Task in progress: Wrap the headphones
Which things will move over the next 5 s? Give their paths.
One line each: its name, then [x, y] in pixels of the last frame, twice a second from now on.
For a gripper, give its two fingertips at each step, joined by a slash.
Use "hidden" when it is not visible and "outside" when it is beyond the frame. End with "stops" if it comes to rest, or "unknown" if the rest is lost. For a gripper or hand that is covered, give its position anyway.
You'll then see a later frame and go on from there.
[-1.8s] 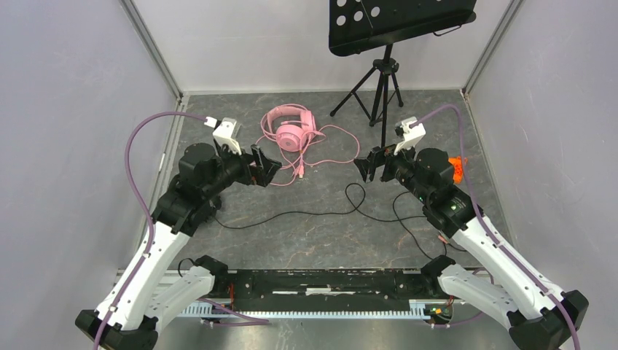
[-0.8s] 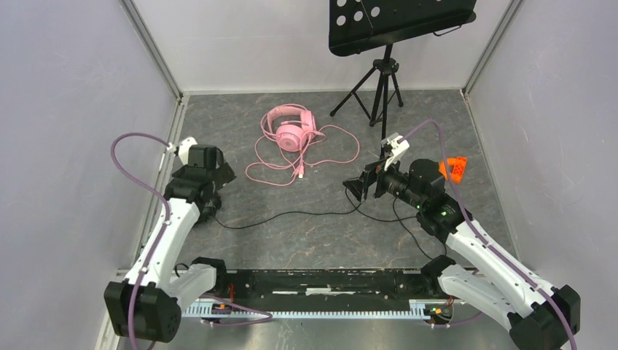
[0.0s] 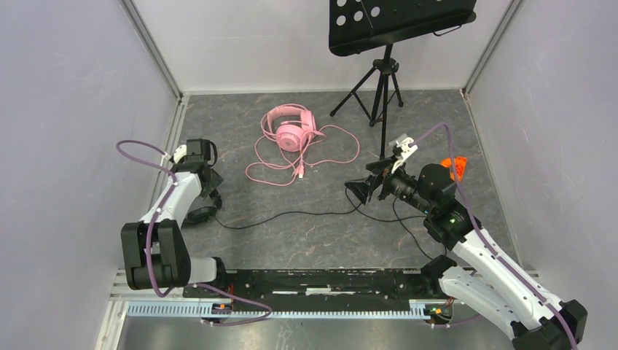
black wired headphones: [201, 202] [212, 199] [219, 197] [226, 196] [229, 195] [233, 197] [252, 207] [263, 213] stops
robot's left gripper: [206, 194]/[214, 186] [222, 193]/[228, 187] [249, 196]/[256, 187] [204, 184]/[221, 167] [196, 178]/[217, 171] [209, 185]/[226, 182] [227, 205]/[237, 201] [231, 199]/[249, 194] [235, 193]/[249, 196] [234, 196]/[246, 200] [237, 199]/[246, 202]
robot's right gripper: [346, 181]/[365, 166] [349, 186]/[368, 170] [354, 185]/[374, 171] [341, 184]/[360, 177] [342, 184]/[361, 176] [345, 185]/[364, 173] [350, 190]/[369, 178] [353, 192]/[371, 181] [352, 195]/[372, 184] [354, 192]/[375, 180] [355, 192]/[375, 179]

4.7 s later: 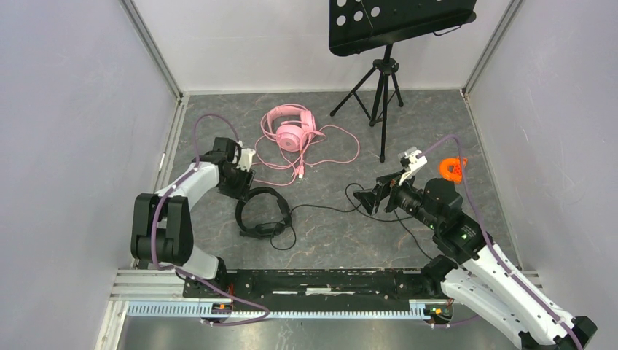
black wired headphones: [264, 213] [264, 213] [263, 202] [267, 167] [271, 162] [279, 170] [283, 177] [285, 183] [290, 189] [304, 190] [310, 194]
robot's left gripper: [236, 197]/[246, 200] [238, 200]/[246, 204] [242, 203]/[242, 203] [237, 162]/[237, 162] [246, 158]/[246, 158] [252, 169]/[252, 169] [259, 179]/[259, 179] [259, 185]/[259, 185] [262, 186]/[266, 186] [260, 164]/[280, 178] [252, 169]/[270, 198]
robot's right gripper: [355, 191]/[376, 179] [355, 192]/[376, 180] [356, 192]/[377, 180] [346, 189]/[364, 173] [327, 191]/[341, 168] [322, 173]/[340, 146] [305, 172]/[325, 150] [300, 175]/[317, 157] [306, 170]/[313, 163] [327, 173]/[333, 169] [317, 189]/[320, 188]

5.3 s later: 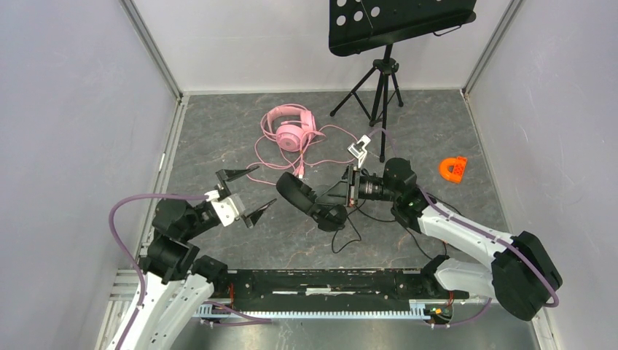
black wired headphones: [313, 202] [315, 198] [316, 195] [316, 196] [316, 197] [310, 197] [291, 193] [279, 177] [283, 154] [286, 149] [291, 157]
robot's left gripper: [261, 167]/[276, 196] [264, 155]/[282, 183] [287, 161]/[300, 187] [295, 162]/[306, 183] [297, 165]/[303, 175] [296, 166]/[298, 168] [264, 162]/[266, 163] [246, 167]/[248, 168] [246, 146]/[247, 147] [258, 143]/[260, 144] [267, 147]/[268, 147]
robot's right gripper: [316, 200]/[318, 201] [314, 199]/[313, 202] [312, 198]/[311, 200] [312, 199]/[311, 202] [313, 201]/[312, 203] [313, 202]/[313, 205] [332, 186]/[332, 187] [348, 177]/[359, 165] [328, 213]/[337, 194] [322, 221]/[330, 201] [331, 222]/[331, 221]

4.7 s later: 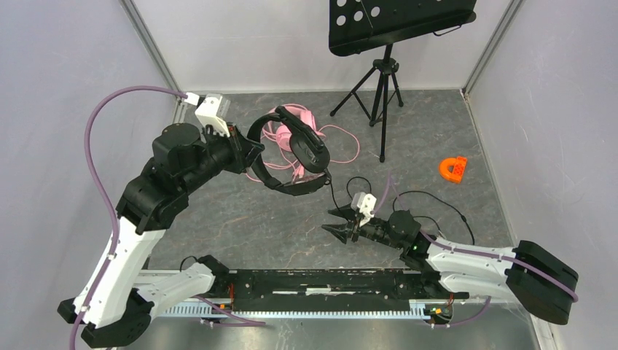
black wired headphones: [289, 152] [294, 162] [293, 184] [293, 207] [295, 222] [297, 236] [293, 225] [285, 204] [287, 201] [294, 212] [297, 215]
robot's left gripper: [262, 145]/[263, 145] [271, 149]/[273, 149] [279, 159]/[280, 160] [281, 186]/[281, 187] [290, 207]/[290, 208] [288, 216]/[288, 217] [273, 205]/[274, 206] [259, 189]/[260, 190] [260, 186]/[261, 187] [279, 205]/[280, 206] [274, 195]/[276, 196]
robot's right gripper: [322, 224]/[327, 211] [333, 220]/[333, 219] [334, 217]/[334, 217] [350, 190]/[350, 190] [345, 170]/[345, 170] [340, 167]/[340, 167] [326, 168]/[326, 168] [317, 184]/[317, 184] [311, 167]/[311, 167] [319, 145]/[319, 145] [318, 147]/[318, 147]

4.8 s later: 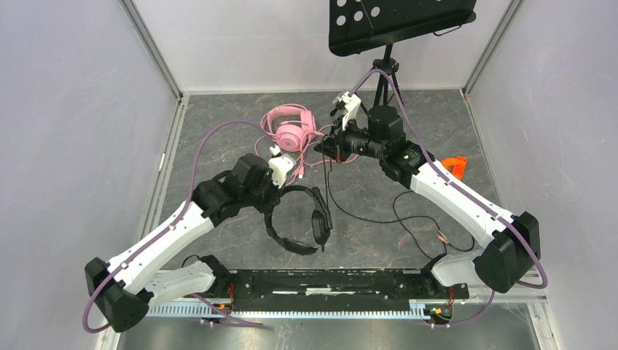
black wired headphones: [299, 219] [292, 206] [291, 201] [303, 212] [306, 214] [291, 196] [283, 177] [284, 164] [286, 160] [288, 158] [290, 156]
robot's left gripper: [278, 201]/[279, 202] [266, 192]/[267, 192] [261, 190]/[262, 190] [283, 199]/[284, 200] [291, 201]/[292, 202] [265, 186]/[267, 187] [251, 175]/[252, 175] [254, 173]/[256, 172] [264, 168]/[266, 167] [266, 172]/[267, 172] [268, 168]/[269, 167]
robot's right gripper: [316, 146]/[316, 146] [318, 154]/[318, 154] [335, 133]/[335, 133] [328, 127]/[328, 127] [323, 132]/[323, 132] [325, 147]/[325, 147] [294, 183]/[294, 183] [288, 196]/[288, 196] [284, 196]/[284, 196] [277, 181]/[277, 181] [285, 190]/[285, 190]

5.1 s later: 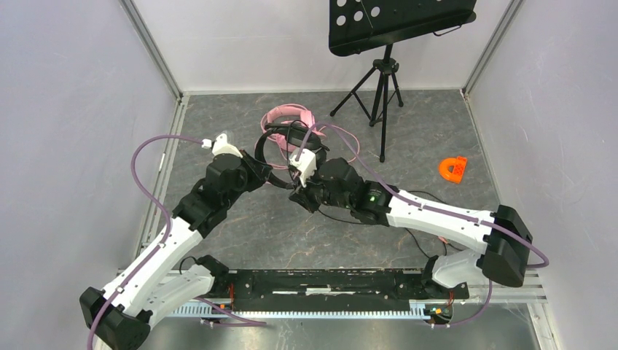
black wired headphones: [291, 156] [294, 153] [297, 164] [302, 196] [302, 206] [302, 210] [303, 212] [304, 214] [304, 217] [306, 204] [307, 184]
robot's left gripper: [270, 168]/[271, 167] [278, 164]/[278, 164] [277, 170]/[278, 170] [280, 187]/[282, 187] [283, 192]/[284, 193] [285, 194]/[286, 195] [286, 196]/[287, 196] [288, 199]/[289, 200] [289, 201]/[290, 201] [290, 199]/[291, 200] [295, 188]/[296, 189]
robot's right gripper: [291, 195]/[291, 194] [298, 204]/[303, 191] [324, 192]/[336, 172] [331, 179]/[345, 158] [327, 187]/[336, 172] [334, 186]/[342, 172] [330, 204]/[333, 192] [327, 203]/[328, 200] [327, 202]/[327, 202] [321, 191]/[321, 191] [331, 188]/[341, 171]

